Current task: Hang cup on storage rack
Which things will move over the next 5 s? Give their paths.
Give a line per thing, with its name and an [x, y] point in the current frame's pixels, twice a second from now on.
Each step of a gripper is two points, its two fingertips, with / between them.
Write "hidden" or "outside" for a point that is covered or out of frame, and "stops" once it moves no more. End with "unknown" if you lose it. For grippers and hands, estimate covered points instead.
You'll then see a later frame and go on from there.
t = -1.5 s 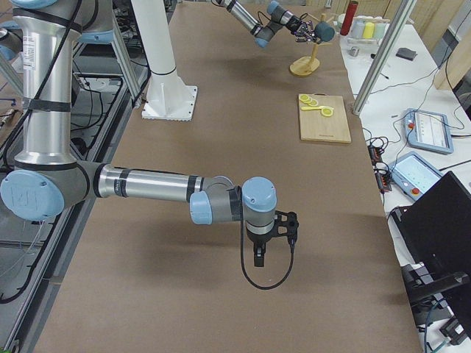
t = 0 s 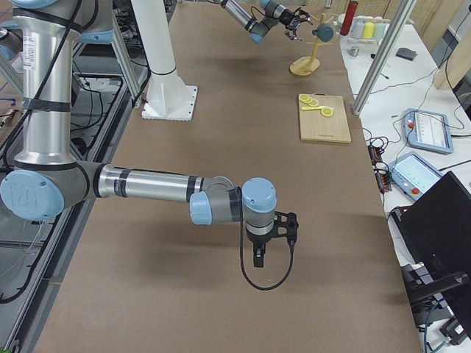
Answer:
robot's left gripper: [301, 41]/[311, 26] [295, 34]/[304, 19] [281, 30]/[288, 15] [279, 21]/[278, 12] [283, 12]/[276, 13] outside/[282, 6] outside outside outside/[256, 2] outside/[254, 0] outside
robot's right gripper: [261, 236]/[260, 262] [261, 237]/[259, 263] [261, 236]/[259, 262] [261, 236]/[260, 262] [261, 236]/[260, 262] [261, 236]/[259, 263] [260, 237]/[259, 263] [259, 237]/[257, 263] [258, 238]/[256, 264] [256, 239]/[254, 265] [250, 244]/[247, 270]

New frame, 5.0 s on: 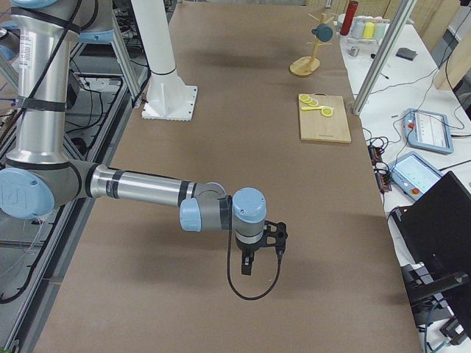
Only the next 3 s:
robot's right gripper: [251, 243]/[248, 269] [250, 241]/[248, 268] [244, 239]/[241, 265] [234, 240]/[230, 266] [236, 234]/[233, 260] [240, 227]/[238, 252] [240, 228]/[238, 253]

